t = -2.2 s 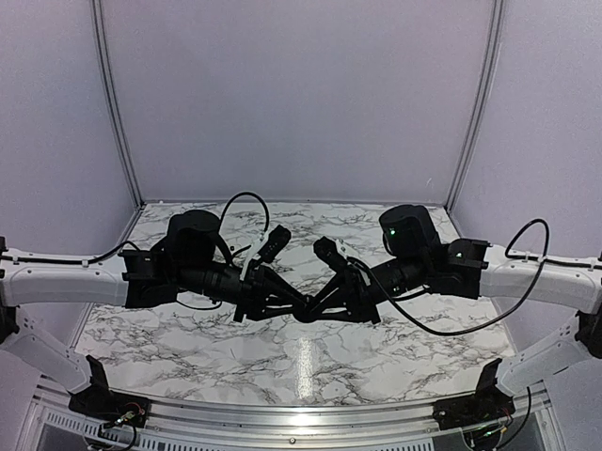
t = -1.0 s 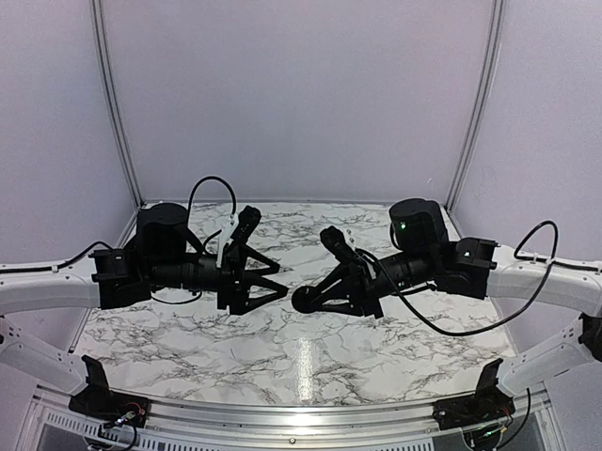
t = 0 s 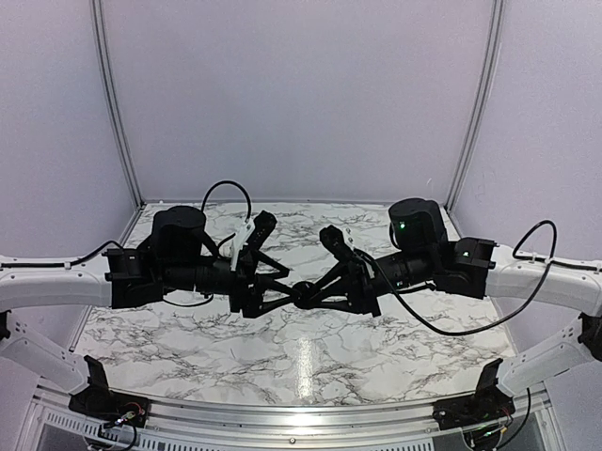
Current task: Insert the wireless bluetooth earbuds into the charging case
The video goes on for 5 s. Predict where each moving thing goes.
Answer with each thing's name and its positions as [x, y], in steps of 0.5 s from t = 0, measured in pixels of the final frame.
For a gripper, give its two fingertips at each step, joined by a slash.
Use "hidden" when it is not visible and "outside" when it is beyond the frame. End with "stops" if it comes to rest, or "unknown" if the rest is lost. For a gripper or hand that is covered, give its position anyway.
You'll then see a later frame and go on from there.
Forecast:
black charging case: [304, 295] [303, 294] [304, 263] [300, 236] [293, 225] [288, 227] [287, 228] [289, 231] [292, 257] [297, 275] [298, 280]
robot's left gripper: [286, 272]/[297, 294] [278, 261]/[291, 281] [251, 249]/[261, 273] [267, 240]/[271, 264] [279, 229]/[282, 247] [285, 234]/[287, 247] [285, 234]/[286, 242] [284, 235]/[285, 244] [289, 271]/[290, 280] [290, 279]/[291, 288] [291, 284]/[292, 293]
robot's right gripper: [311, 303]/[310, 295] [312, 305]/[311, 297] [315, 277]/[314, 268] [310, 234]/[310, 226] [299, 237]/[298, 229] [293, 240]/[293, 231] [292, 239]/[292, 231] [304, 244]/[303, 221] [310, 252]/[311, 231] [303, 271]/[303, 256] [299, 276]/[299, 267]

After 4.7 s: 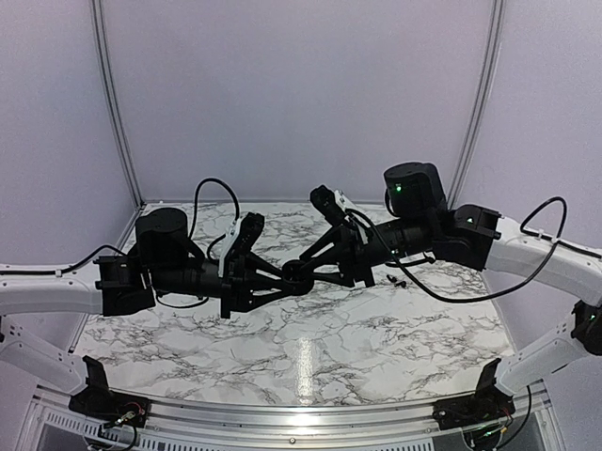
black charging case: [298, 277] [297, 283] [296, 287] [296, 288] [295, 282] [295, 268] stops
robot's left gripper: [291, 282]/[292, 291] [291, 287]/[292, 296] [289, 290]/[290, 299] [289, 290]/[290, 300] [285, 274]/[289, 295] [286, 270]/[290, 292] [288, 264]/[292, 283] [289, 267]/[292, 283] [290, 268]/[292, 285] [290, 267]/[292, 285] [291, 272]/[292, 282]
robot's right gripper: [301, 274]/[302, 261] [298, 277]/[298, 269] [294, 282]/[294, 274] [293, 282]/[293, 276] [294, 273]/[294, 267] [294, 258]/[294, 251] stops

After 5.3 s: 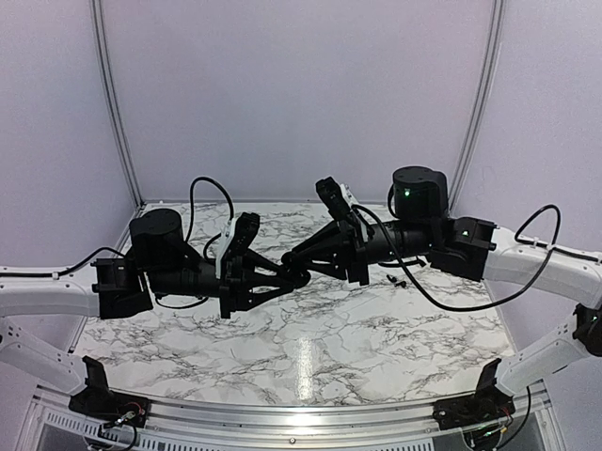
black charging case: [295, 271] [296, 270] [296, 270] [297, 271] [293, 277] [286, 284] stops
robot's left gripper: [290, 275]/[292, 285] [290, 271]/[292, 288] [290, 270]/[292, 288] [291, 273]/[293, 286] [290, 276]/[292, 286] [280, 290]/[281, 300] stops
robot's right gripper: [295, 260]/[295, 253] [296, 258]/[296, 252] [296, 259]/[296, 253] [296, 262]/[296, 256] [297, 266]/[297, 248] [343, 255]/[349, 241] [402, 274]/[414, 274] [405, 281]/[416, 281] [403, 283]/[413, 283] [401, 281]/[409, 280] [401, 283]/[406, 282]

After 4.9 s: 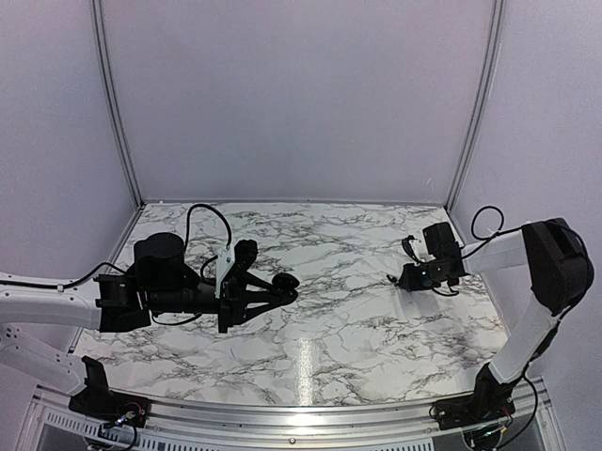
black charging case: [285, 288] [283, 285] [282, 289] [281, 294] [281, 291] [284, 276] [289, 260] [291, 255] [290, 255] hidden hidden
black earbud: [401, 284] [398, 275] [372, 250] [346, 248] [320, 266] [309, 266] [302, 255] hidden hidden hidden hidden
robot's left gripper: [278, 292]/[281, 301] [277, 288]/[279, 298] [277, 292]/[278, 301] [275, 298]/[274, 309] [275, 296]/[275, 307] [278, 281]/[280, 291] [284, 261]/[287, 270] stops
robot's right gripper: [401, 283]/[407, 282] [399, 275]/[403, 274] [375, 245]/[379, 242] [350, 245]/[352, 238] [320, 272]/[323, 263] [311, 268]/[315, 259] [309, 250]/[314, 243] [306, 248]/[311, 240] [299, 253]/[304, 246] [299, 243]/[304, 236] [298, 246]/[303, 239]

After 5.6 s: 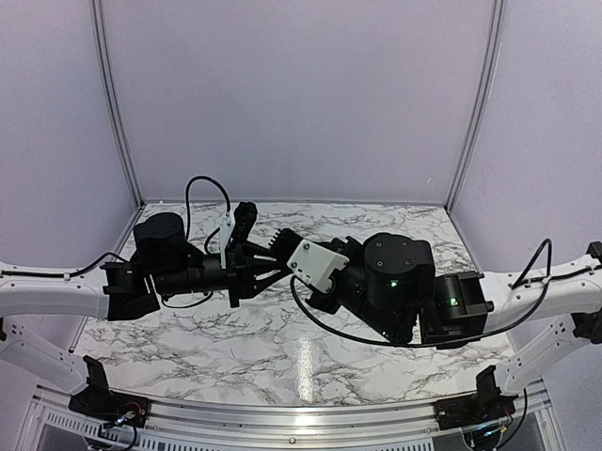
black charging case: hidden hidden hidden hidden hidden [293, 247] [293, 242] [291, 227] [289, 223] [292, 229] [294, 233]
robot's left gripper: [287, 261]/[291, 268] [286, 257]/[290, 264] [288, 253]/[292, 260] [288, 253]/[292, 260] [290, 251]/[294, 257] [289, 250]/[294, 256] [289, 249]/[293, 255] [286, 230]/[290, 236] [284, 226]/[288, 231] [289, 234]/[291, 241] [291, 239]/[293, 245]
robot's right gripper: [297, 251]/[301, 243] [295, 250]/[300, 243] [296, 250]/[301, 243] [297, 250]/[301, 243] [298, 247]/[303, 240] [298, 246]/[302, 239] [297, 246]/[303, 237] [292, 259]/[302, 243] [314, 238]/[327, 220] [308, 247]/[313, 236] [305, 246]/[308, 238]

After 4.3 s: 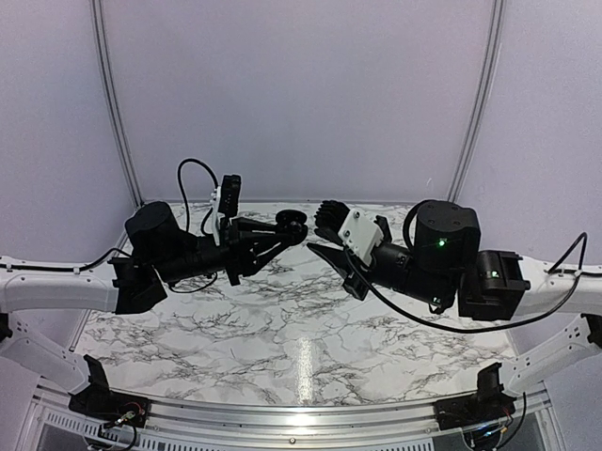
black charging case: [292, 227] [294, 232] [296, 235] [297, 237] [298, 239] [298, 239] [300, 242] [301, 245] hidden hidden [302, 242]
black earbud: [296, 226] [298, 231] [299, 234] hidden hidden hidden hidden hidden hidden hidden [306, 241]
robot's left gripper: [288, 232]/[290, 238] [290, 236]/[291, 243] [293, 240]/[294, 247] [294, 241]/[296, 248] [295, 243]/[297, 250] [295, 243]/[297, 249] [296, 244]/[299, 251] [299, 252]/[301, 260] [301, 249]/[304, 257] [301, 247]/[303, 254] [293, 244]/[295, 252]
robot's right gripper: [310, 244]/[317, 232] [306, 244]/[311, 235] [302, 245]/[305, 239] [297, 249]/[300, 244] [295, 246]/[298, 241] [292, 245]/[295, 240] [288, 247]/[290, 242] [285, 246]/[288, 242] [275, 253]/[278, 246] [293, 237]/[296, 228] [324, 219]/[329, 210]

